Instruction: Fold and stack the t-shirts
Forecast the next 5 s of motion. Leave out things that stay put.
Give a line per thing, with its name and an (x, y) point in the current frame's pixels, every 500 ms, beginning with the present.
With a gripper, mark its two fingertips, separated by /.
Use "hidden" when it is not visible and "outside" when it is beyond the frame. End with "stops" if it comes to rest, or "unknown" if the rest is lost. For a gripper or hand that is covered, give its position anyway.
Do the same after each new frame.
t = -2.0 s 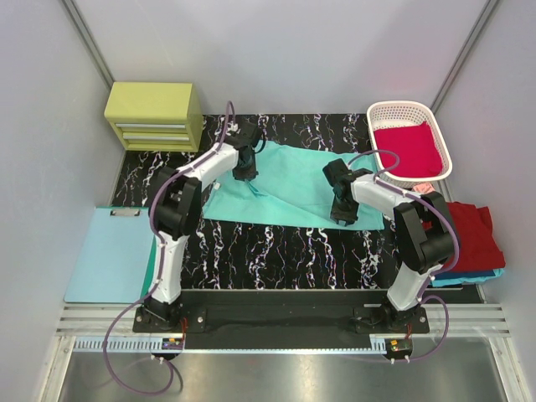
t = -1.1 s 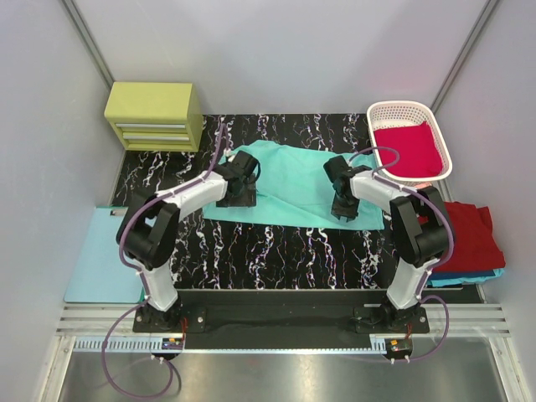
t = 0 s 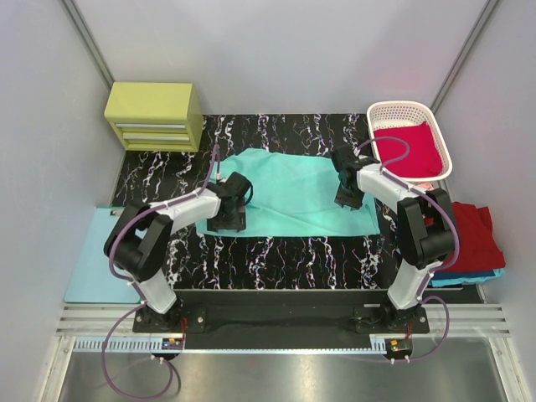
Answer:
robot's left gripper: (218, 230)/(237, 229) (217, 235)/(236, 235) (217, 236)/(236, 236) (218, 237)/(238, 237) (221, 211)/(246, 211) (224, 167)/(247, 164) (218, 152)/(241, 149) (215, 159)/(236, 155) (218, 160)/(239, 155) stops
robot's right gripper: (344, 206)/(351, 208) (345, 212)/(352, 214) (350, 212)/(350, 212) (353, 210)/(357, 211) (339, 188)/(364, 198) (336, 143)/(336, 143) (353, 144)/(357, 146) (343, 148)/(353, 153) (344, 154)/(353, 159) (347, 156)/(348, 157) (350, 158)/(350, 158)

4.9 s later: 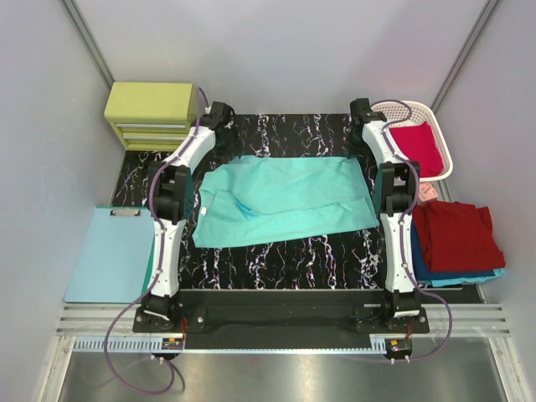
robot's left gripper: (221, 161)/(238, 157) (228, 164)/(236, 162) (233, 159)/(233, 159) (229, 148)/(229, 148) (223, 137)/(223, 137) (229, 140)/(229, 140) (232, 156)/(232, 156) (229, 173)/(229, 173) (221, 165)/(243, 163) (234, 180)/(249, 180) (225, 190)/(239, 190)
robot's right gripper: (349, 158)/(349, 158) (351, 160)/(351, 160) (351, 161)/(351, 161) (351, 161)/(351, 161) (360, 137)/(360, 137) (363, 157)/(363, 157) (363, 162)/(363, 162) (363, 173)/(363, 173) (353, 157)/(367, 164) (339, 165)/(346, 167) (338, 167)/(344, 169)

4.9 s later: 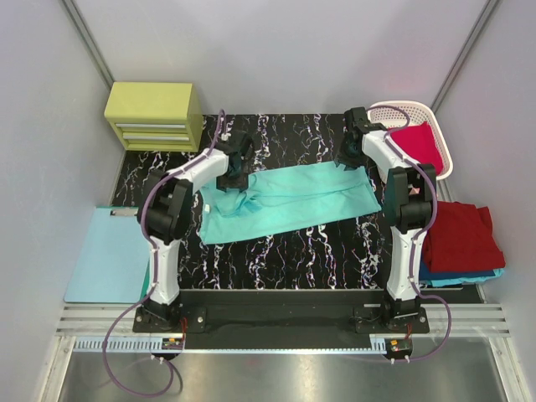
turquoise t-shirt: (286, 201) (280, 194) (276, 192) (276, 192) (276, 192) (276, 192) (270, 196) (269, 197) (269, 197) (270, 197) (282, 191)
robot's left gripper: (226, 190)/(240, 190) (225, 175)/(233, 174) (217, 175)/(228, 174) (210, 190)/(222, 190) (223, 167)/(235, 167) (232, 186)/(237, 185) (219, 187)/(229, 187) (211, 192)/(230, 190) (220, 204)/(239, 204) (221, 206)/(240, 205) (221, 211)/(241, 210)
robot's right gripper: (338, 166)/(344, 169) (338, 167)/(345, 170) (335, 168)/(343, 171) (332, 168)/(340, 171) (330, 164)/(337, 167) (329, 167)/(336, 169) (329, 167)/(337, 170) (328, 160)/(335, 162) (327, 161)/(333, 163) (332, 167)/(336, 169) (343, 163)/(348, 165)

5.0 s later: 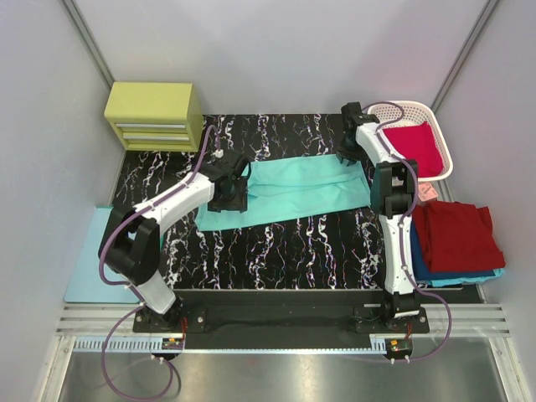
turquoise t-shirt: (282, 191) (286, 187) (286, 183) (283, 180) (277, 182) (277, 182) (278, 183) (278, 184) (277, 192) (276, 200) (276, 209)
robot's left gripper: (221, 211)/(241, 210) (218, 216)/(237, 216) (220, 208)/(236, 207) (208, 207)/(225, 205) (204, 194)/(223, 190) (217, 187)/(236, 183) (219, 187)/(237, 183) (221, 186)/(238, 183) (233, 174)/(251, 172) (246, 170)/(263, 168) (248, 174)/(269, 175)
robot's right gripper: (343, 163)/(348, 165) (342, 155)/(350, 158) (332, 142)/(342, 146) (336, 172)/(347, 176) (332, 168)/(344, 172) (329, 182)/(343, 186) (330, 184)/(344, 188) (326, 192)/(340, 197) (308, 221)/(323, 224) (293, 250)/(308, 250) (284, 244)/(302, 243)

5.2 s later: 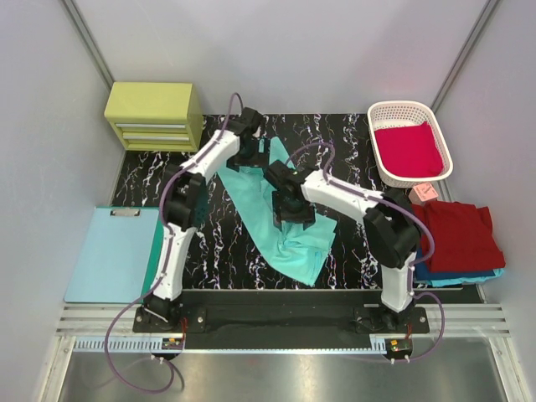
turquoise t-shirt: (276, 214) (276, 214) (276, 214) (276, 214) (277, 214) (279, 210) (287, 200) (292, 199) stops
robot's left gripper: (238, 170)/(263, 171) (221, 162)/(248, 160) (221, 189)/(247, 186) (219, 192)/(245, 189) (219, 198)/(244, 195) (238, 186)/(248, 185) (245, 167)/(260, 166) (236, 162)/(262, 161) (232, 222)/(255, 221) (249, 240)/(275, 245) (252, 253)/(276, 260)
robot's right gripper: (282, 229)/(303, 228) (288, 153)/(310, 158) (292, 159)/(312, 163) (284, 152)/(303, 157) (283, 165)/(298, 169) (299, 169)/(299, 169) (324, 166)/(324, 166) (306, 152)/(329, 158) (316, 196)/(342, 201) (316, 231)/(343, 236) (315, 232)/(342, 237)

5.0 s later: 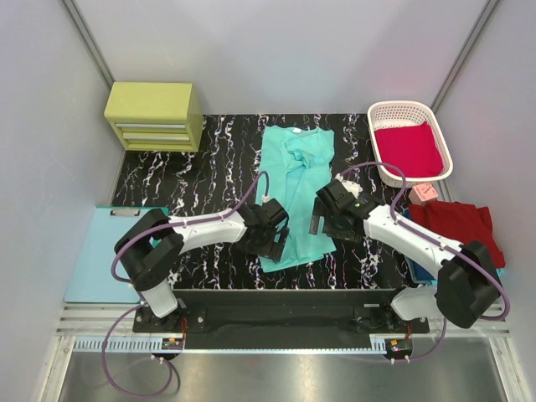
turquoise t-shirt: (293, 199) (291, 214) (291, 214) (291, 214) (292, 213) (295, 206) (297, 203) stops
robot's left gripper: (252, 253)/(276, 260) (242, 269)/(266, 279) (247, 232)/(275, 240) (244, 209)/(272, 211) (249, 214)/(275, 216) (248, 221)/(274, 224) (245, 219)/(271, 222) (243, 232)/(268, 236) (239, 244)/(265, 251) (243, 241)/(269, 248) (242, 241)/(268, 248)
robot's right gripper: (315, 232)/(342, 237) (314, 232)/(341, 236) (299, 192)/(319, 196) (312, 161)/(312, 161) (307, 163)/(307, 163) (305, 154)/(305, 154) (295, 142)/(313, 149) (302, 182)/(325, 185) (327, 231)/(348, 236) (315, 228)/(333, 230) (304, 220)/(317, 221)

